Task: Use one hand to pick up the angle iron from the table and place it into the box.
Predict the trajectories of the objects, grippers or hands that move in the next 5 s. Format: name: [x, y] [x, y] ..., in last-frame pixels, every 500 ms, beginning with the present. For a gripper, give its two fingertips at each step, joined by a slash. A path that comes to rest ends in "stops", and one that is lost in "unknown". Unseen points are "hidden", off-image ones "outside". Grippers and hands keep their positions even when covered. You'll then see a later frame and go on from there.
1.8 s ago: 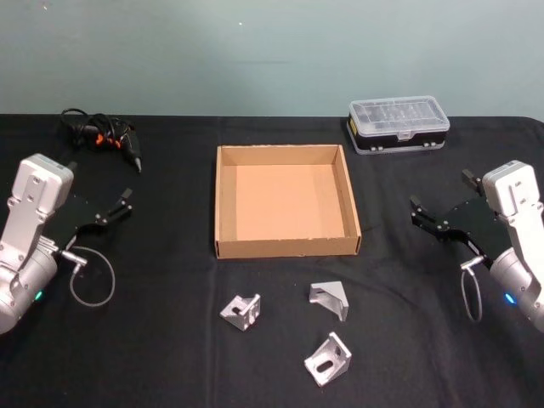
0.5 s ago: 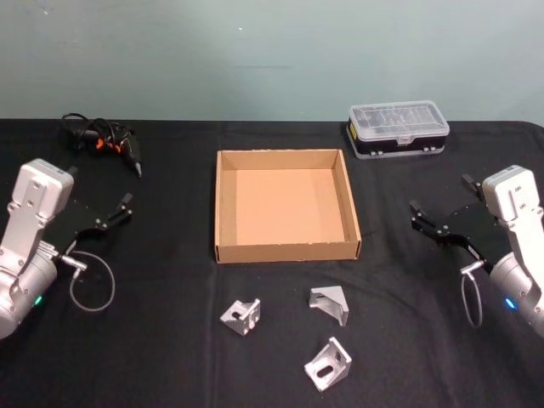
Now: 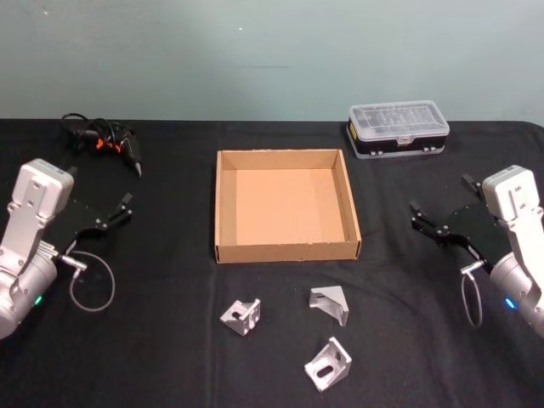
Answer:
robot's right gripper: [416, 202]/[464, 177] [416, 202]/[464, 177] [417, 198]/[466, 171] [412, 204]/[456, 171] [388, 260]/[422, 220] [364, 328]/[392, 282] [338, 372]/[366, 324] [329, 375]/[357, 328] [325, 377]/[354, 332] [323, 375]/[351, 334] [328, 364]/[343, 342]

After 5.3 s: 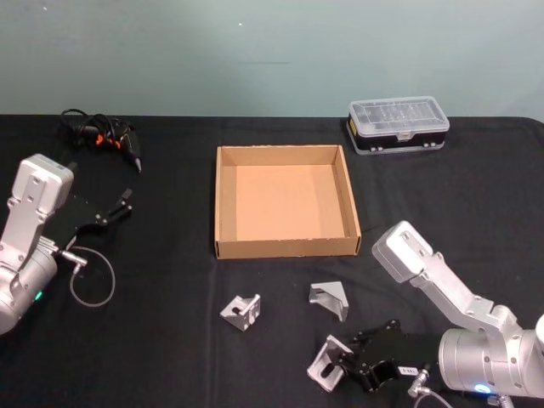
silver slotted angle bracket: [330, 363] [331, 359] [329, 283] [328, 208] [322, 205] [316, 202] [314, 202] [319, 208] [325, 218] stops
robot's right gripper: [333, 357]/[340, 348] [337, 347]/[340, 342] [339, 263]/[343, 259] [336, 194]/[340, 190] [322, 180]/[327, 177] [318, 189]/[322, 186] [321, 194]/[325, 191] [325, 198]/[329, 195] [320, 197]/[341, 183] [318, 193]/[357, 165] [339, 196]/[379, 161]

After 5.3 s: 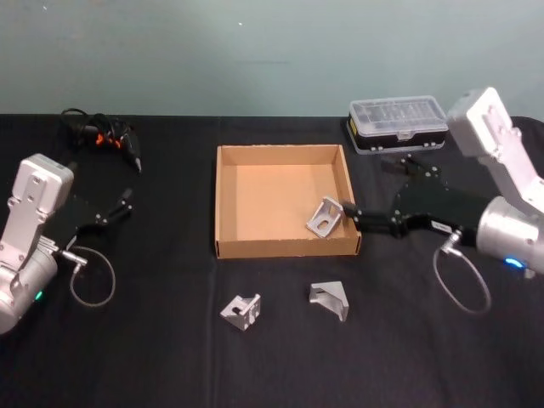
robot's right gripper: [349, 210]/[385, 166] [367, 277]/[386, 220] [370, 323]/[380, 264] [355, 337]/[363, 280] [347, 335]/[356, 280] [339, 326]/[349, 273] [334, 325]/[345, 273] [331, 324]/[342, 273] [328, 325]/[339, 274] [328, 316]/[334, 285] [329, 308]/[334, 283]

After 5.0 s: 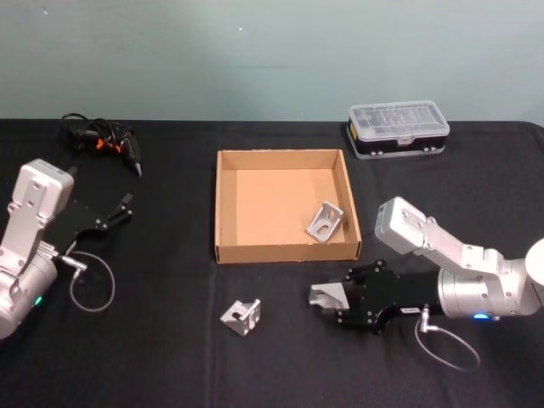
silver angle bracket: [331, 298] [317, 229] [292, 184] [276, 186] [277, 189] [278, 192] [279, 205] stops
robot's right gripper: [329, 308]/[334, 283] [313, 240]/[324, 216] [285, 195]/[301, 175] [270, 201]/[285, 182] [271, 201]/[286, 183] [272, 205]/[287, 188] [269, 211]/[291, 185] [267, 201]/[299, 165] [283, 201]/[318, 164] [301, 222]/[336, 179] [297, 273]/[329, 225]

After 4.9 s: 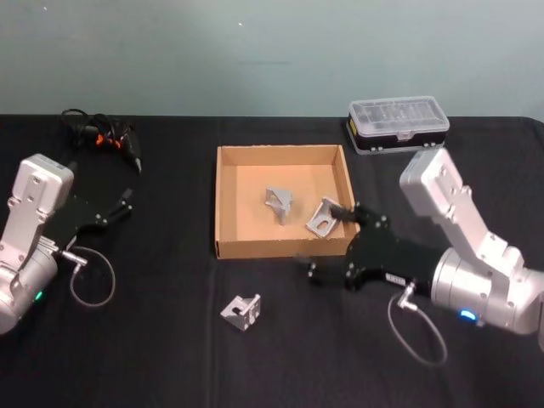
silver angle bracket: [241, 313] [241, 313] [241, 313] [241, 313] [241, 313] [241, 313] [241, 313] [242, 311] [241, 309] [270, 252] [308, 204]
robot's right gripper: [302, 261]/[334, 214] [277, 311]/[309, 261] [253, 336]/[285, 286] [243, 336]/[277, 288] [237, 334]/[271, 288] [230, 330]/[265, 285] [229, 331]/[264, 287] [234, 321]/[255, 293] [234, 316]/[250, 296] [254, 268]/[271, 248] [314, 193]/[333, 176]

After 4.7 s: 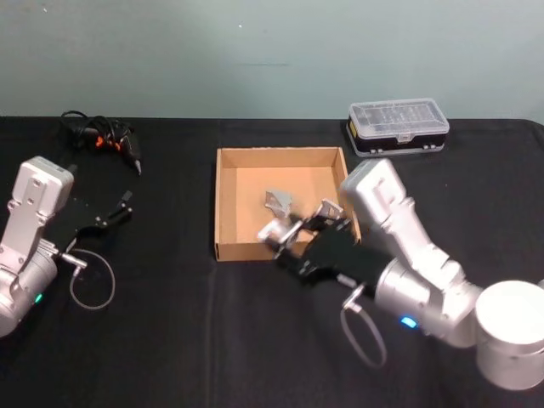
silver angle bracket: [280, 233] [322, 190] [322, 171] [311, 171] [313, 176] [316, 184] [317, 192] stops
robot's right gripper: [275, 240]/[293, 220] [324, 182]/[343, 167] [316, 169]/[334, 154] [303, 171]/[320, 158] [304, 178]/[322, 166] [303, 183]/[324, 168] [301, 185]/[338, 158] [305, 174]/[345, 147] [313, 168]/[357, 141] [334, 179]/[379, 148] [341, 198]/[385, 164]

